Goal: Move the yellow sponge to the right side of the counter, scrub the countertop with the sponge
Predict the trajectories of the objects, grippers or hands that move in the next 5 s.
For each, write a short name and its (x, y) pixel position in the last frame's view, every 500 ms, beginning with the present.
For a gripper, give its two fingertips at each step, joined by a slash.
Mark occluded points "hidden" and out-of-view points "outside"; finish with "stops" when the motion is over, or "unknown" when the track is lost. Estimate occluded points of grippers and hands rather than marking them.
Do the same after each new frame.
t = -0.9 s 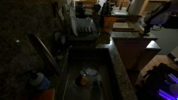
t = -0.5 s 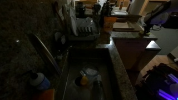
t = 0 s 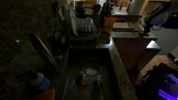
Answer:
yellow sponge: (145, 33) (137, 30) (133, 32) (134, 33) (135, 35) (142, 36) (144, 35) (138, 35) (130, 35) (127, 36) (128, 36)
gripper: (144, 34)/(144, 33) (137, 29)/(136, 28) (131, 34)/(131, 33) (133, 36)/(133, 35) (134, 37)/(133, 36) (142, 36)/(142, 35) (146, 36)/(145, 35) (136, 35)/(135, 34) (131, 35)/(130, 35) (127, 36)/(126, 35) (128, 36)/(127, 35)

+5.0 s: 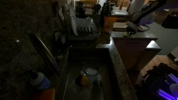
yellow sponge: (128, 36) (136, 35) (147, 36) (145, 36) (138, 36) (132, 36) (132, 36) (133, 35) (134, 35) (137, 35) (140, 35)
gripper: (128, 36)/(127, 35) (136, 36)/(135, 35) (148, 37)/(147, 36) (145, 36)/(144, 35) (139, 35)/(138, 35) (132, 36)/(131, 35) (121, 38)/(119, 38) (124, 35)/(123, 34) (136, 35)/(135, 34) (140, 35)/(139, 34) (141, 36)/(138, 33)

